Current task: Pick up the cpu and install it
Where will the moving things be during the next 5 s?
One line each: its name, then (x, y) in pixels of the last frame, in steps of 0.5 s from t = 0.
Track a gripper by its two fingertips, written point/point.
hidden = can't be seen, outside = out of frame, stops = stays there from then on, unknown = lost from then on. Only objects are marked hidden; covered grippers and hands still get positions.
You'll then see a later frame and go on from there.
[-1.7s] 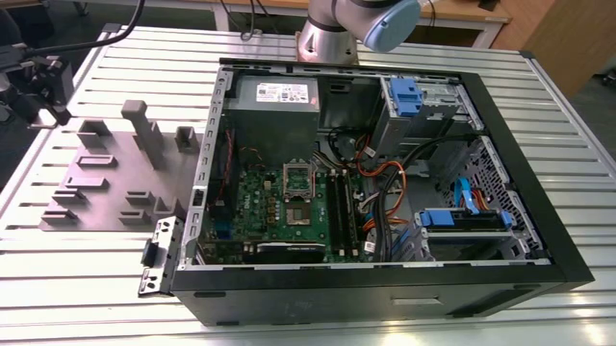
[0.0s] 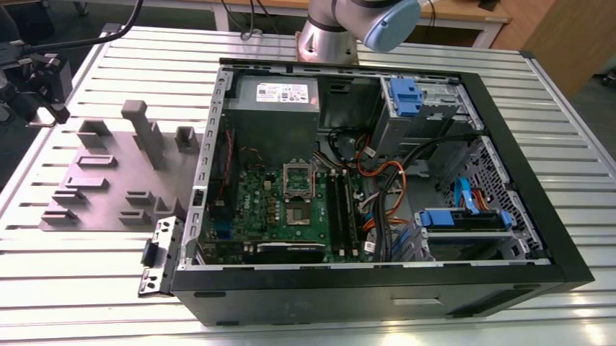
small square CPU chip: (40, 124) (40, 123) (39, 121) (38, 120) (36, 119) (35, 118) (34, 117) (33, 115) stops
gripper: (68, 126)/(40, 125) (67, 125)/(39, 124) (66, 123)/(38, 122) (65, 122)/(37, 121) (64, 121)/(36, 120) (64, 120)/(35, 119) (62, 119)/(33, 117) (61, 117)/(32, 116) (59, 115)/(30, 114) stops

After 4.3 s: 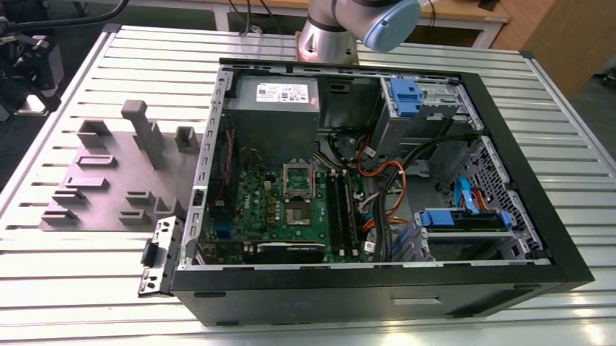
small square CPU chip: (31, 112) (30, 112) (30, 112) (29, 111) (28, 110) (27, 108) (26, 107) (24, 105) (22, 102) (20, 100) (18, 97)
gripper: (59, 114)/(29, 113) (58, 113)/(29, 112) (58, 113)/(28, 111) (57, 111)/(27, 110) (56, 111)/(27, 110) (56, 111)/(26, 109) (55, 109)/(25, 108) (53, 107)/(23, 106) (52, 105)/(21, 103) (50, 102)/(19, 101) (48, 99)/(17, 98)

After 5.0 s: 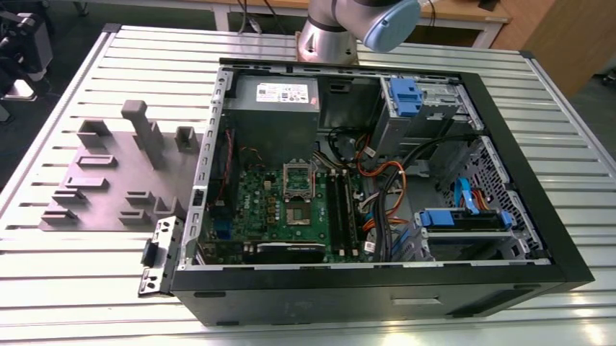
small square CPU chip: (18, 97) (17, 95) (15, 94) (14, 92) (13, 90) (11, 89) (10, 88) (10, 87) (9, 86) (7, 83) (6, 81)
gripper: (48, 99)/(17, 98) (46, 97)/(15, 96) (44, 95)/(13, 94) (43, 94)/(11, 92) (42, 93)/(11, 91) (42, 92)/(10, 91) (41, 91)/(9, 89) (40, 90)/(8, 88) (39, 88)/(7, 87) (37, 86)/(5, 85) (35, 84)/(3, 82)

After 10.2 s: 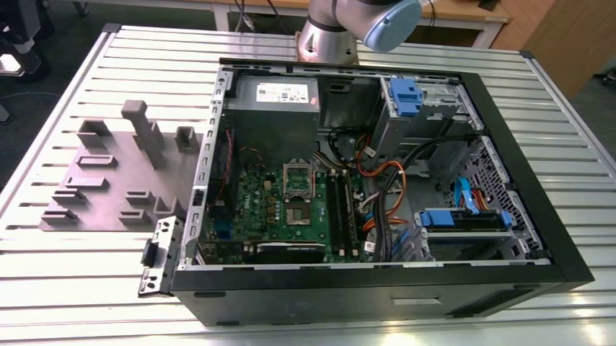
small square CPU chip: (6, 74) (6, 74) (8, 75) (10, 76) (13, 78) (13, 81) (13, 84) (19, 88) (24, 90) stops
gripper: (36, 76)/(2, 74) (36, 76)/(3, 75) (36, 77)/(3, 76) (41, 78)/(7, 77) (43, 79)/(9, 78) (44, 82)/(10, 81) (41, 89)/(6, 87) (49, 92)/(14, 90) (57, 93)/(22, 92) stops

